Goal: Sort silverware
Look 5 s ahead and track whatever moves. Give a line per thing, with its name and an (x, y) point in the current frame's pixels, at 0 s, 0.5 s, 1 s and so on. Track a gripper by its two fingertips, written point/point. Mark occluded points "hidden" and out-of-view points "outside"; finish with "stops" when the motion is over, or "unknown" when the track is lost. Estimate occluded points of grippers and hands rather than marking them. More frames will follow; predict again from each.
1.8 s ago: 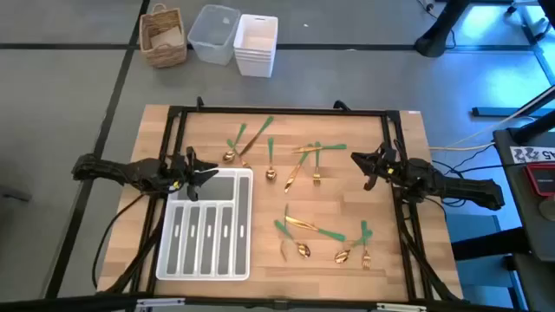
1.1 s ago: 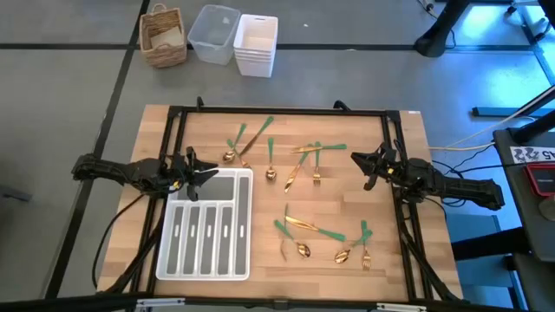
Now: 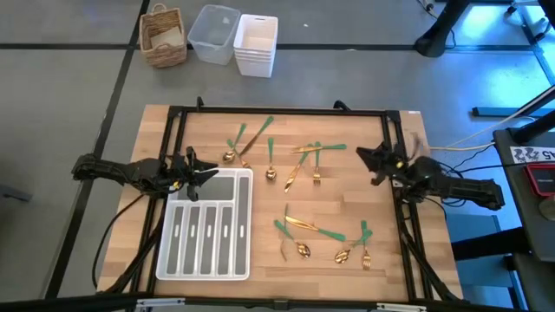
robot's left gripper: (218, 166)/(219, 171) (211, 158)/(211, 163) (205, 153)/(206, 158) (208, 155)/(208, 160) (209, 156)/(210, 161) (209, 156)/(210, 161) (210, 156)/(210, 162) (210, 157)/(211, 162) (210, 157)/(211, 162) (210, 157)/(211, 162) (204, 152)/(205, 157)
robot's right gripper: (357, 150)/(357, 148) (364, 133)/(364, 131) (299, 168)/(299, 167) (290, 220)/(291, 218) (292, 241)/(295, 237) (290, 241)/(295, 235) (287, 243)/(291, 237) (290, 238)/(294, 232) (292, 238)/(294, 235) (294, 243)/(294, 243) (280, 241)/(280, 241)

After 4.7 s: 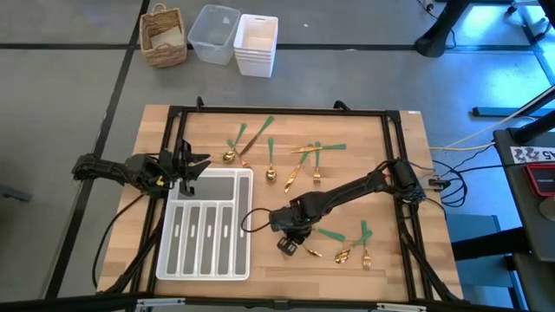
gold spoon with green handle: (299, 242) (273, 238) (247, 234) (226, 231) stops
robot's left gripper: (210, 157)/(210, 162) (202, 150)/(202, 155) (202, 150)/(202, 155) (202, 150)/(202, 155) (202, 151)/(202, 156) (202, 151)/(202, 155) (212, 159)/(211, 164) (260, 179)/(259, 185) (296, 193)/(296, 198) (290, 225)/(292, 228) (284, 229)/(287, 231)
robot's right gripper: (295, 242)/(296, 242) (257, 237)/(258, 237) (221, 227)/(222, 227) (222, 226)/(223, 226) (221, 223)/(224, 222) (220, 228)/(222, 227) (235, 193)/(236, 191) (304, 162)/(306, 159) (346, 158)/(347, 154) (368, 148)/(369, 144) (382, 156)/(383, 153)

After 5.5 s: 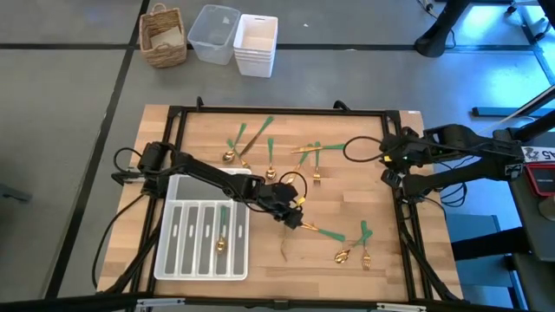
gold fork with green handle: (284, 232) (284, 232) (284, 232) (285, 233) (286, 234) (286, 234) (286, 233) (286, 232) (285, 232) (287, 216) hidden
robot's left gripper: (299, 224)/(301, 226) (294, 226)/(298, 229) (287, 232)/(291, 234) (283, 231)/(287, 233) (286, 233)/(290, 235) (286, 232)/(291, 233) (289, 232)/(293, 234) (290, 237)/(294, 239) (290, 236)/(290, 236) (295, 214)/(295, 214) (238, 214)/(238, 214)

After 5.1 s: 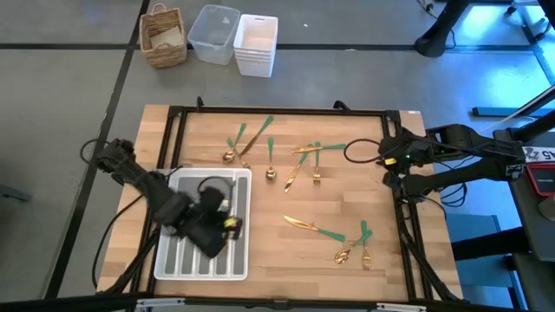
robot's left gripper: (229, 219)/(229, 219) (219, 235)/(219, 235) (209, 232)/(209, 232) (205, 238)/(206, 238) (205, 233)/(206, 234) (205, 237)/(208, 238) (214, 224)/(216, 224) (222, 204)/(223, 205) (224, 200)/(225, 200) stops
robot's right gripper: (376, 164)/(377, 160) (369, 165)/(370, 161) (353, 164)/(355, 161) (332, 166)/(334, 164) (324, 160)/(327, 159) (319, 158)/(322, 156) (327, 143)/(327, 140) (325, 143)/(325, 140) (326, 148)/(326, 145) (323, 149)/(323, 146) (322, 145)/(322, 142)

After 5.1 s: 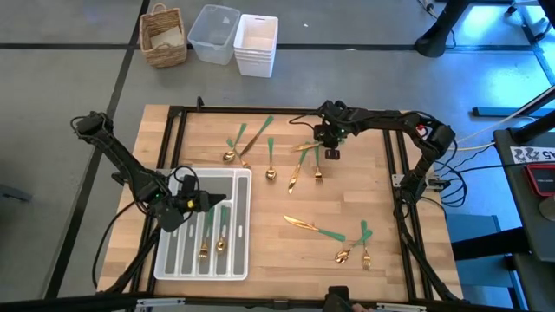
gold knife with green handle: (317, 145) (316, 144) (315, 144) (316, 146) (313, 149) (302, 153) (280, 162) (271, 170) (270, 177) (270, 183) (270, 184)
robot's left gripper: (225, 196)/(226, 197) (225, 196)/(226, 197) (225, 196)/(226, 197) (225, 196)/(226, 197) (228, 186)/(229, 186) (237, 169)/(238, 170) (255, 180)/(255, 185) (265, 164)/(267, 171) (262, 166)/(262, 175) (262, 173)/(261, 181) (265, 174)/(264, 183)
robot's right gripper: (321, 144)/(321, 141) (321, 148)/(321, 145) (321, 148)/(321, 145) (321, 152)/(321, 151) (320, 149)/(320, 148) (309, 155)/(309, 154) (287, 167)/(287, 166) (270, 174)/(270, 173) (269, 178)/(269, 177) (269, 186)/(269, 185) (269, 186)/(269, 185)

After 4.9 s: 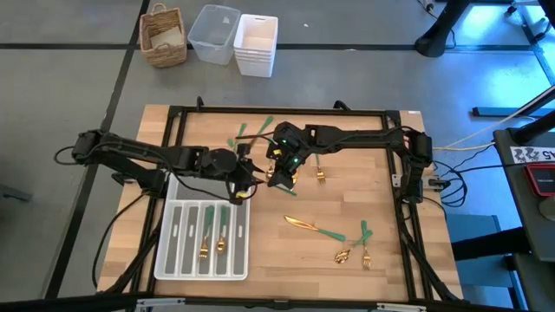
gold knife with green handle: (270, 184) (270, 184) (270, 185) (270, 185) (268, 185) (241, 187) (216, 198) (200, 214) (184, 231) (193, 239) (193, 237)
robot's left gripper: (265, 173)/(264, 182) (264, 179)/(262, 187) (265, 180)/(263, 187) (264, 183)/(264, 184) (262, 183)/(262, 184) (239, 184)/(239, 185) (202, 216)/(203, 217) (191, 227)/(191, 228) (171, 228)/(172, 229) (177, 233)/(178, 233) (189, 241)/(190, 241)
robot's right gripper: (269, 186)/(269, 185) (269, 186)/(269, 185) (269, 187)/(269, 186) (269, 187)/(269, 186) (266, 185)/(267, 181) (263, 167)/(261, 160) (281, 125)/(282, 117) (287, 113)/(288, 105) stops

